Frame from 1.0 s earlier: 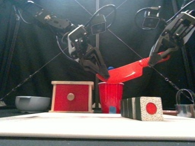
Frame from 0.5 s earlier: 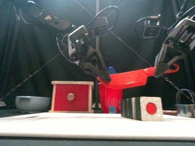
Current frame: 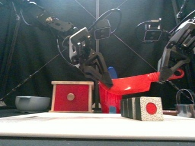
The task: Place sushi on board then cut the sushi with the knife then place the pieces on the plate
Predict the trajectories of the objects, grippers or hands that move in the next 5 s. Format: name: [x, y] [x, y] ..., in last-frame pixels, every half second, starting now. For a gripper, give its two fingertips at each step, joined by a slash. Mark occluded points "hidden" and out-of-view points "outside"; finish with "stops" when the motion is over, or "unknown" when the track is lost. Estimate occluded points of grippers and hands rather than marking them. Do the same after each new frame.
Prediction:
red plastic knife: [140, 83] [141, 87] [141, 91] [141, 99] [139, 101] [140, 88] [141, 79] [143, 86] [144, 87] [145, 92] [146, 98]
toy sushi roll piece: [149, 109] [149, 109] [149, 109] [146, 109] stops
robot's left gripper: [103, 85]/[103, 83] [102, 89]/[102, 87] [102, 92]/[102, 90] [101, 98]/[101, 97] [100, 103]/[100, 102] [101, 98]/[102, 97] [102, 83]/[101, 80] [101, 88]/[100, 85] [100, 90]/[100, 88] [100, 93]/[99, 91] [98, 102]/[97, 101]
robot's right gripper: [160, 80]/[159, 81] [162, 87]/[161, 88] [160, 88]/[159, 89] [162, 98]/[161, 98] [158, 105]/[157, 105] [152, 97]/[152, 97] [160, 76]/[159, 77] [165, 86]/[164, 87] [166, 88]/[165, 89] [168, 93]/[167, 94] [170, 102]/[169, 103]

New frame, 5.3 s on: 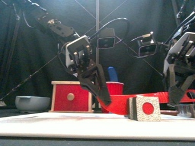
red plastic knife: [146, 102] [146, 92] [147, 89] [148, 87] [149, 88] [150, 103] [149, 101] [147, 81] [147, 69] [150, 67] [153, 65]
toy sushi roll piece: [147, 109] [149, 109] [149, 109] [149, 109] [149, 109] [150, 109] [154, 109] stops
robot's left gripper: [97, 103]/[97, 102] [97, 100]/[96, 97] [99, 82]/[97, 78] [99, 85]/[98, 80] [97, 91]/[96, 87] [94, 104]/[92, 101] [91, 104]/[89, 101] [95, 89]/[93, 84] [103, 68]/[102, 63] [100, 63]/[100, 57] [98, 65]/[98, 57]
robot's right gripper: [174, 104]/[173, 105] [175, 98]/[174, 99] [171, 79]/[170, 80] [175, 83]/[174, 84] [177, 88]/[175, 89] [181, 102]/[179, 102] [188, 99]/[186, 100] [181, 86]/[179, 88] [161, 70]/[160, 71] [153, 69]/[152, 70] [152, 65]/[151, 66]

